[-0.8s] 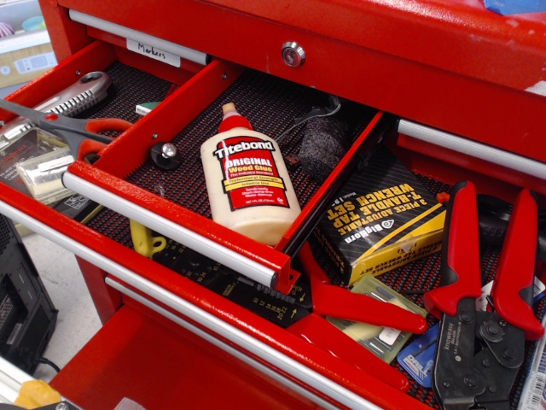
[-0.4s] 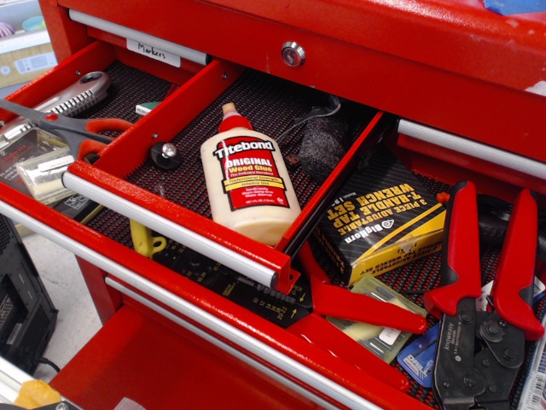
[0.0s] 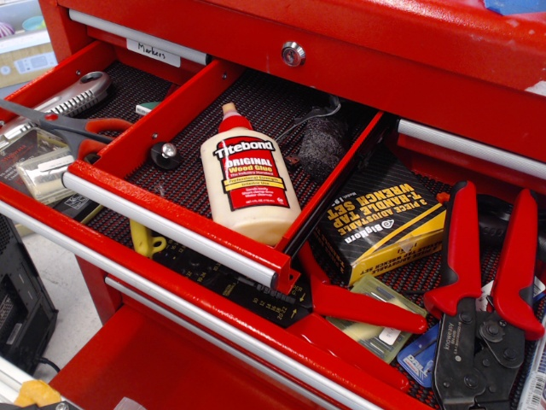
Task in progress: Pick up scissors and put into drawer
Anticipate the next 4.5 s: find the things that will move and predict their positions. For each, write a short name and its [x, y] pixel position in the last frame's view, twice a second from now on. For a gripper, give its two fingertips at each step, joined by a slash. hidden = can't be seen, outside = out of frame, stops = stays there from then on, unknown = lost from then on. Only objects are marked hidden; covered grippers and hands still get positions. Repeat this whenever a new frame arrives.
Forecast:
orange and gray scissors: [70, 129] [70, 129] [70, 129] [70, 129] [70, 129] [55, 129] [29, 95] [16, 28] [101, 33] [162, 69]
small clear plastic case: [50, 175] [50, 175] [50, 175] [50, 175] [50, 175] [58, 182] stops
black robot gripper: outside outside [30, 104]/[66, 66] [44, 127]/[75, 91] [58, 149]/[84, 116] [38, 140]/[61, 114] [18, 126]/[42, 102] outside [122, 71]/[142, 56] [154, 102]/[175, 85]

